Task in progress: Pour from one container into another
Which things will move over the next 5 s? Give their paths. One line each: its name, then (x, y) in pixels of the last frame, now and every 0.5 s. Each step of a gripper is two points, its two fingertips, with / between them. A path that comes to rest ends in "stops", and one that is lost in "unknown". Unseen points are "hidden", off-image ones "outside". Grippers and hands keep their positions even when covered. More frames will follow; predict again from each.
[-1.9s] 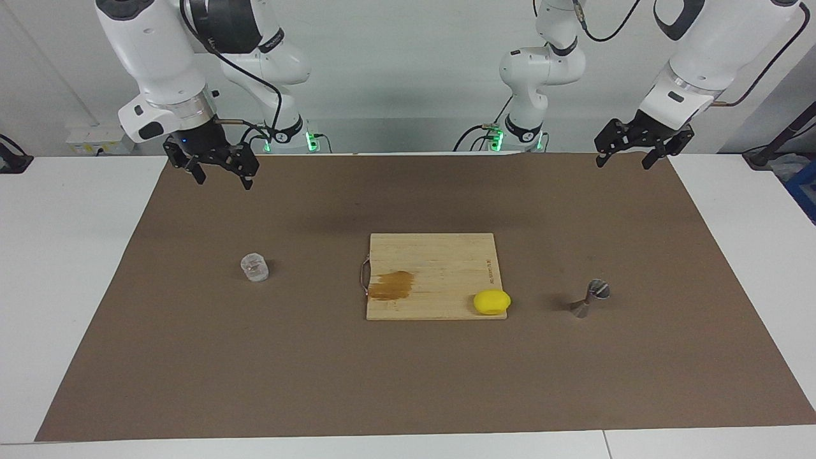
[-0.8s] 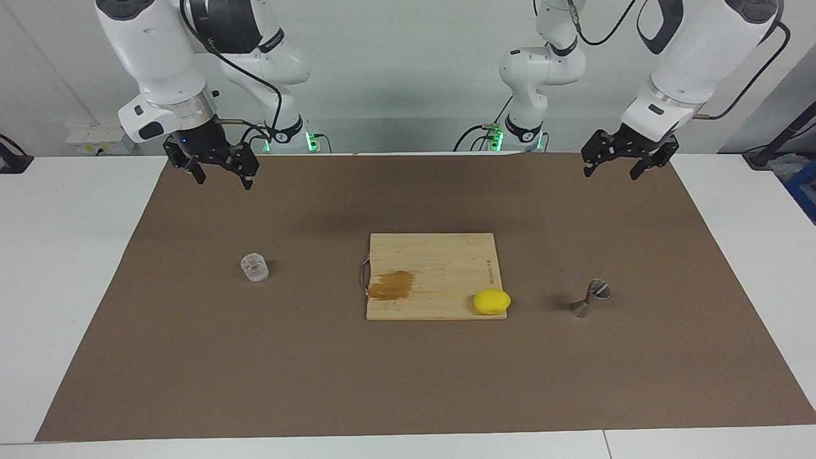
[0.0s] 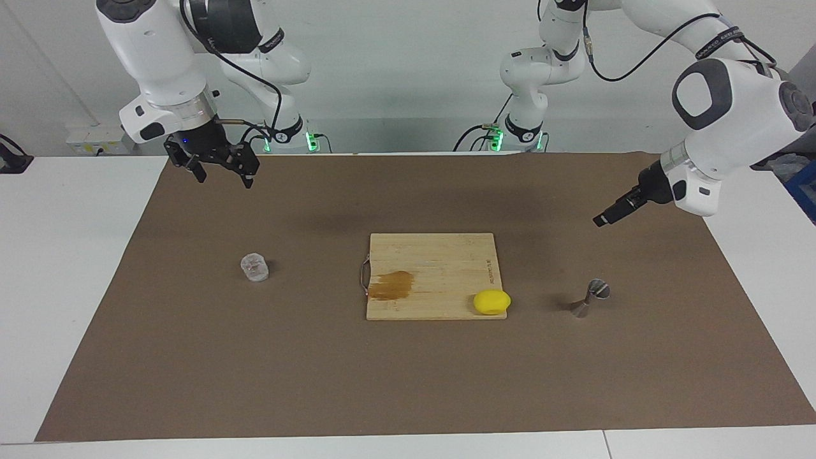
metal jigger: (590, 298) (590, 298) (590, 298) (590, 298) (590, 298) (590, 298) (590, 298) (590, 298) (588, 297) (579, 291) (545, 272)
robot's left gripper: (599, 223)/(620, 206) (626, 262)/(616, 229) (635, 284)/(611, 250) (627, 293)/(601, 262) (615, 296)/(589, 265) (620, 302)/(591, 271) (610, 304)/(582, 273) (608, 304)/(582, 276) (600, 301)/(583, 283) (593, 296)/(578, 279) (560, 277)/(548, 259)
robot's right gripper: (205, 179)/(248, 185) (198, 179)/(241, 185) (201, 177)/(241, 188) (212, 182)/(235, 204) (217, 199)/(226, 227) (226, 230)/(223, 260) (228, 246)/(222, 276) (233, 253)/(225, 283) (239, 257)/(231, 285) (248, 257)/(238, 285) (258, 255)/(247, 284)

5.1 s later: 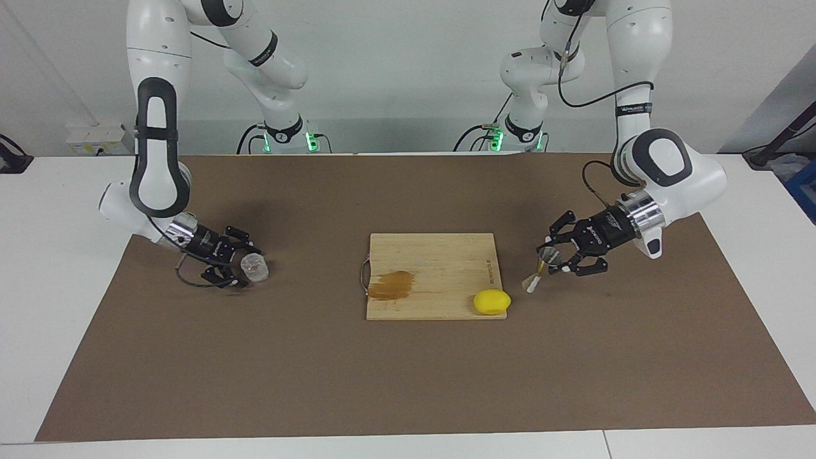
small clear glass cup: (255, 266) (255, 266) (255, 266) (255, 266) (255, 266) (254, 266) (259, 265) (283, 260) (322, 255) (355, 250) (375, 248)
metal jigger: (539, 269) (470, 256) (421, 251) (399, 256) stops
robot's left gripper: (550, 272)/(538, 253) (476, 258)/(466, 240) (417, 253)/(406, 237) (399, 258)/(389, 243) (396, 262)/(386, 247) (402, 265)/(385, 240) (397, 251)/(380, 223) (430, 252)/(425, 224) (492, 263)/(491, 238) (551, 266)/(559, 243) (603, 246)/(619, 227)
robot's right gripper: (260, 256)/(248, 284) (265, 256)/(253, 285) (265, 256)/(253, 285) (265, 259)/(255, 284) (264, 261)/(255, 283) (264, 265)/(257, 281) (269, 264)/(261, 281) (287, 261)/(281, 279) (325, 255)/(323, 272) (358, 253)/(358, 270) (373, 251)/(373, 268)

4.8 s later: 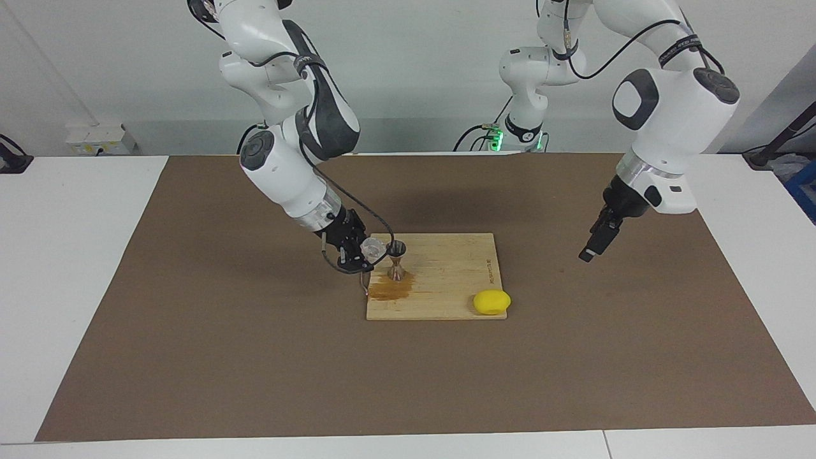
robot's left gripper: (587, 257)/(597, 234) (606, 233)/(636, 221) (603, 176)/(646, 177) (599, 165)/(642, 166) (601, 152)/(644, 153) (602, 152)/(644, 153) (612, 153)/(654, 152) (609, 153)/(652, 153) stops

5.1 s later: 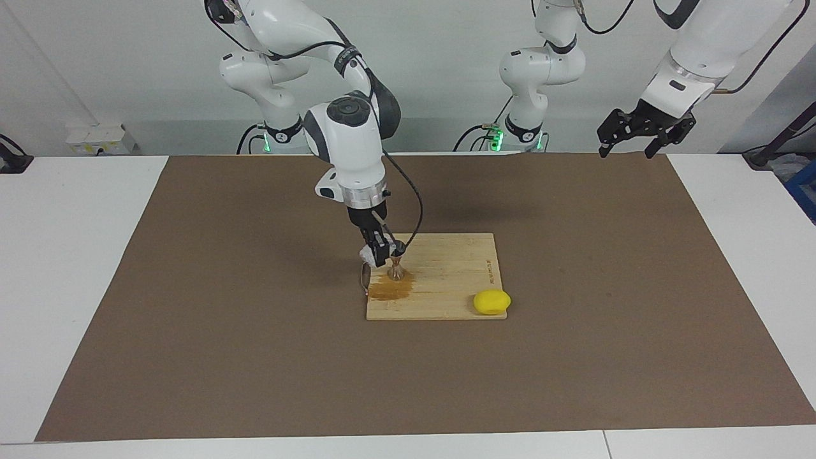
small clear glass cup: (375, 252) (375, 252) (376, 251) (357, 261) (313, 269) (279, 269) (261, 267) stops
robot's right gripper: (372, 250)/(380, 265) (373, 251)/(378, 266) (371, 252)/(374, 269) (356, 261)/(355, 280) (317, 267)/(314, 285) (283, 265)/(280, 282) (266, 265)/(264, 281) (262, 262)/(260, 278) (251, 254)/(248, 282) (222, 245)/(232, 267) (240, 242)/(266, 255)

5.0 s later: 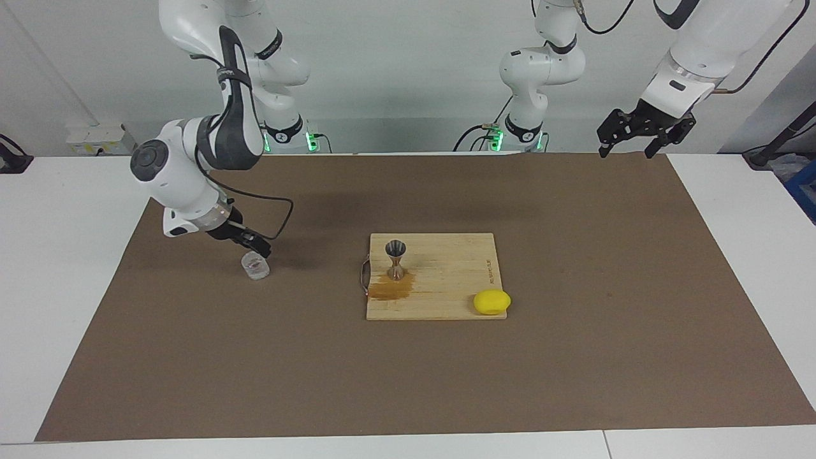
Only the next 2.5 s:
robot's right gripper: (241, 241)/(268, 255) (249, 222)/(286, 231) (221, 186)/(264, 195) (211, 177)/(255, 186) stops

